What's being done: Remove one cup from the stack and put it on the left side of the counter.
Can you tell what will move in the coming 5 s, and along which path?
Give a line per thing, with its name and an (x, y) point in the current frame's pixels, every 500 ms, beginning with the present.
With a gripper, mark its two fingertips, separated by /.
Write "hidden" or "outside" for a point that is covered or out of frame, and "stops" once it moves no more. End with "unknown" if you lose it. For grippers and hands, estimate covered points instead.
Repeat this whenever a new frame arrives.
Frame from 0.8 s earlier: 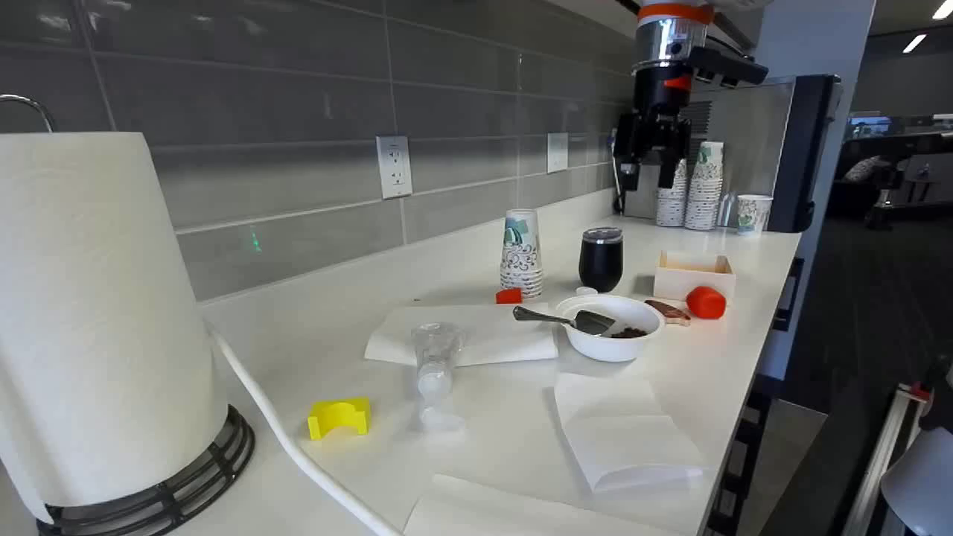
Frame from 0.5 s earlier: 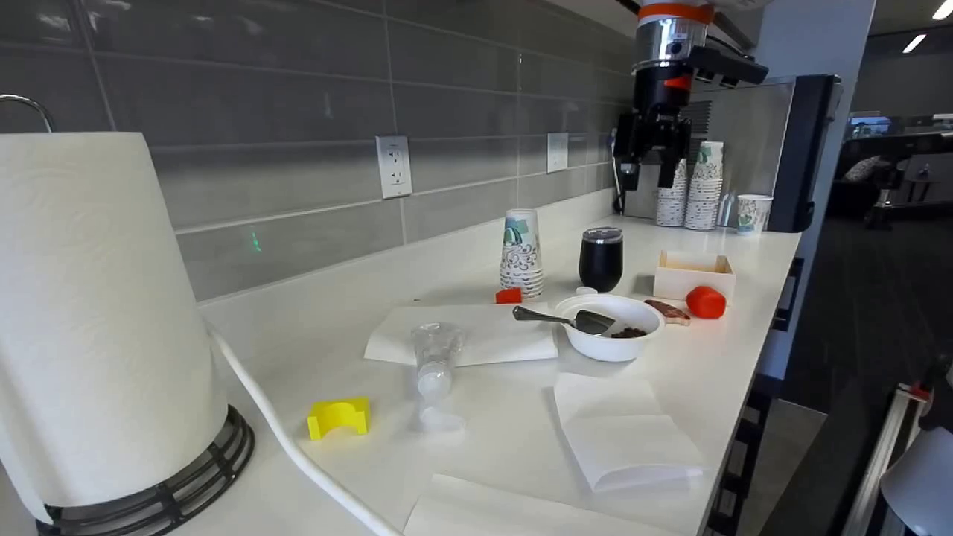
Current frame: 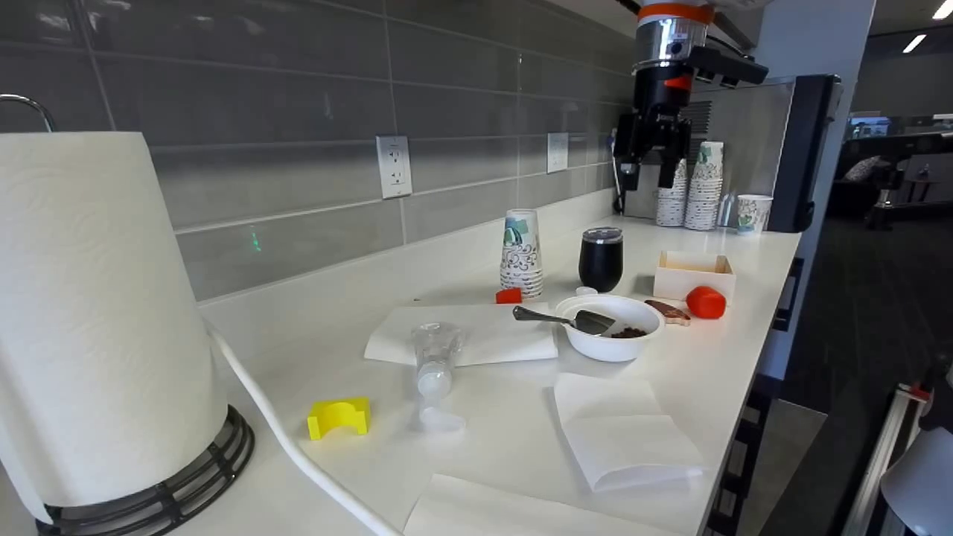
patterned paper cup: (521, 241) (521, 241) (521, 241) (521, 241) (521, 241) (521, 241) (523, 241) (520, 241) (518, 230) (520, 209) (537, 208)
gripper: (664, 188)/(631, 191) (664, 188)/(631, 191) (661, 188)/(628, 191) (613, 182)/(573, 181) (573, 192)/(529, 190) (561, 206)/(518, 205) (552, 216)/(519, 216) (537, 213)/(527, 213) (535, 213)/(534, 213) (540, 190)/(538, 190) (556, 162)/(555, 162)

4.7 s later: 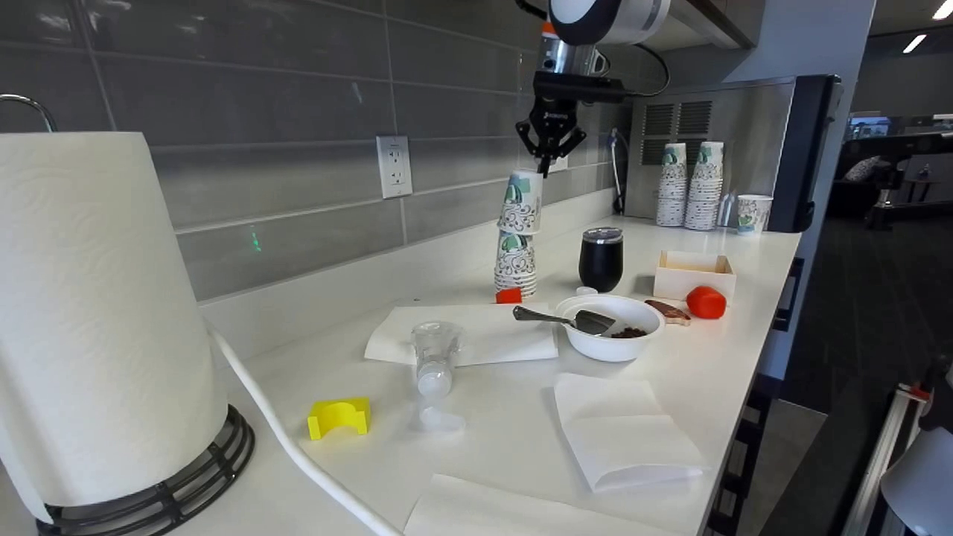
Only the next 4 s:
patterned paper cup: (521, 203) (545, 211) (569, 219) (575, 228) (544, 239) (518, 251) (502, 270) (502, 309) (508, 350)
gripper: (543, 177)/(542, 177) (566, 160)/(564, 160) (592, 159)/(591, 159) (600, 201)/(599, 202) (569, 202)/(568, 202) (537, 205)/(536, 206) (520, 217)/(519, 218) (514, 250)/(513, 251) (512, 296)/(512, 297)

